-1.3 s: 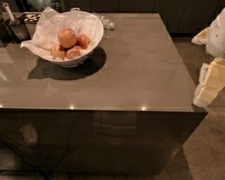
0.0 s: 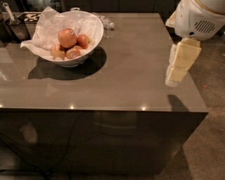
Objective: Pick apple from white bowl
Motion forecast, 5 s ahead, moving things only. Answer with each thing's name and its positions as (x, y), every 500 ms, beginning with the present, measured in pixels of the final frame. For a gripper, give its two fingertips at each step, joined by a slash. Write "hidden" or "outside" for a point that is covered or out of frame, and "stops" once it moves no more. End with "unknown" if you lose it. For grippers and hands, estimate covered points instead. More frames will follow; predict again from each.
robot gripper: (171, 85)/(167, 25) (147, 66)/(146, 12) (124, 48)/(126, 0) (116, 44)/(119, 0) (108, 39)/(111, 0) (99, 36)/(101, 0) (88, 36)/(89, 1) (77, 37)/(78, 2) (72, 42)/(74, 8) (72, 47)/(74, 14) (70, 51)/(72, 18)

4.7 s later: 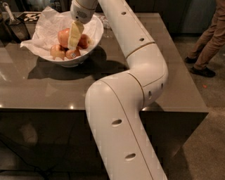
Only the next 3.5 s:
red apple with sticker: (67, 38) (67, 38) (67, 38) (67, 38) (67, 38) (65, 37) (61, 32) (57, 28)
robot gripper: (71, 49)/(74, 15) (69, 52)/(71, 19) (65, 53)/(69, 22) (64, 52)/(68, 25) (62, 50)/(67, 29) (59, 47)/(65, 29) (55, 43)/(61, 25) (51, 38)/(57, 20)

